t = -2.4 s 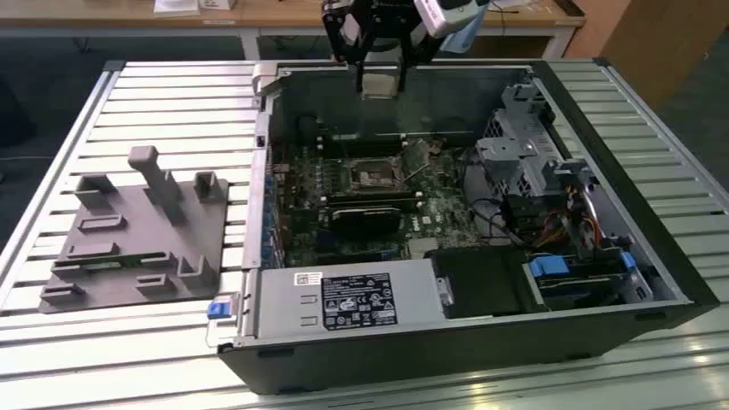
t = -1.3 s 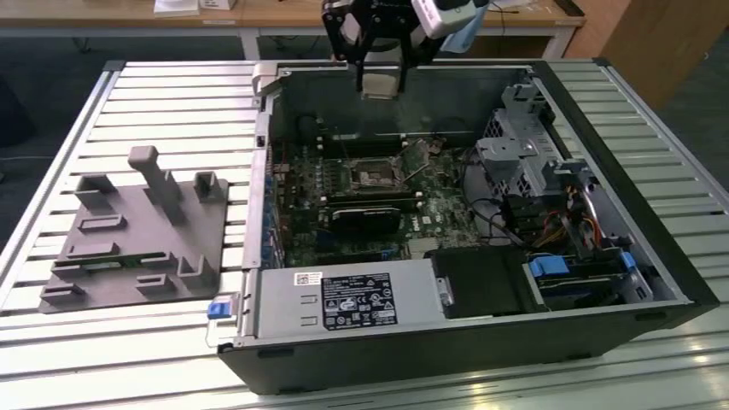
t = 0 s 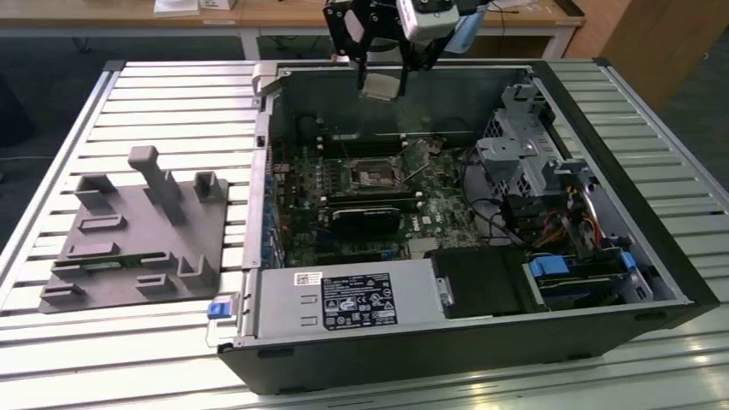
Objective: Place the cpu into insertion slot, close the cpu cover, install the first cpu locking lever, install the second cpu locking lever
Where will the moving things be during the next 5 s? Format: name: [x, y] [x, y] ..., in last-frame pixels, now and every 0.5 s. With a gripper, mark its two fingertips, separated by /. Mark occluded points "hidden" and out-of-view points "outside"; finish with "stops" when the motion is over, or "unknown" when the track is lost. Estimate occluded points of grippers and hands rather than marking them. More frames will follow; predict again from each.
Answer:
gripper: [398, 100]/[364, 94] [399, 101]/[365, 94] [399, 102]/[367, 93] [400, 104]/[368, 93] [400, 105]/[369, 93] [400, 106]/[371, 93] [400, 108]/[372, 93] [400, 109]/[374, 93] stops

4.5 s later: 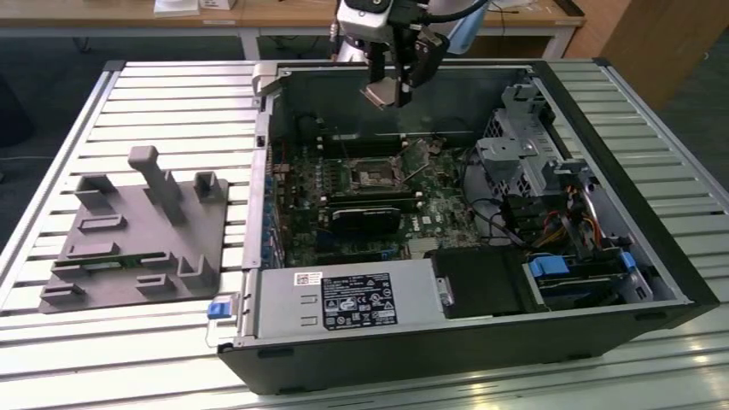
silver CPU chip: [383, 93] [384, 93] [384, 94] [384, 95] [385, 97] [385, 98] [385, 99] [384, 103] [384, 106] [384, 111] [382, 114]
gripper: [400, 112]/[378, 94] [399, 114]/[379, 94] [398, 115]/[381, 94] [398, 116]/[383, 95] [397, 118]/[385, 96] [396, 119]/[387, 97] [395, 120]/[387, 98] [394, 124]/[387, 102] [394, 128]/[387, 106] [394, 133]/[386, 111] [392, 135]/[385, 113]

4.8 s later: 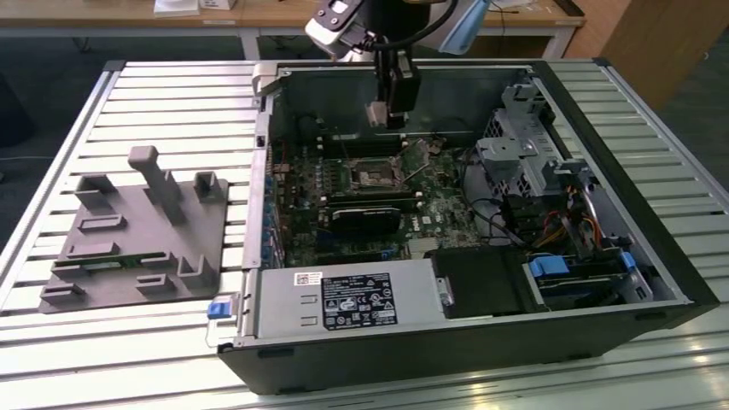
silver CPU chip: [383, 114] [382, 115] [381, 116] [381, 119] [380, 122] [379, 125] [379, 128] [379, 132] [378, 135] stops
gripper: [393, 135]/[386, 113] [391, 135]/[384, 113] [390, 136]/[384, 115] [389, 139]/[383, 118] [388, 142]/[383, 121] [388, 145]/[382, 124] [387, 147]/[382, 126] [387, 151]/[382, 130] [386, 154]/[381, 133] stops

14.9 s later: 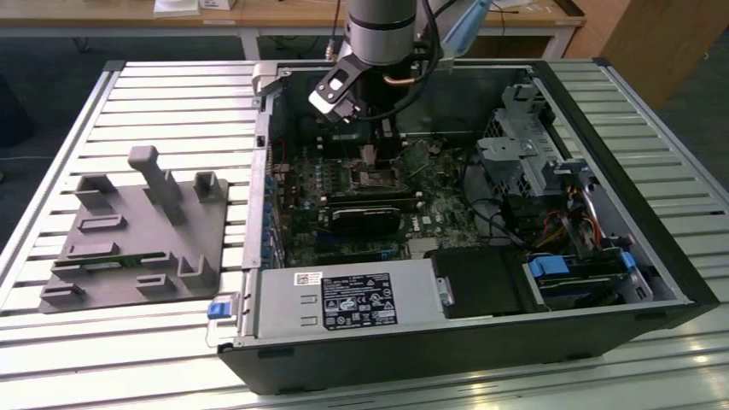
silver CPU chip: [374, 156] [373, 158] [373, 160] [373, 162] [373, 164] [372, 165] [372, 167] stops
gripper: [381, 173]/[377, 153] [380, 175]/[376, 155] [380, 177]/[376, 157] [379, 178]/[375, 158] [379, 179]/[375, 160] [379, 181]/[375, 161] [379, 183]/[375, 163] [379, 185]/[376, 165] stops

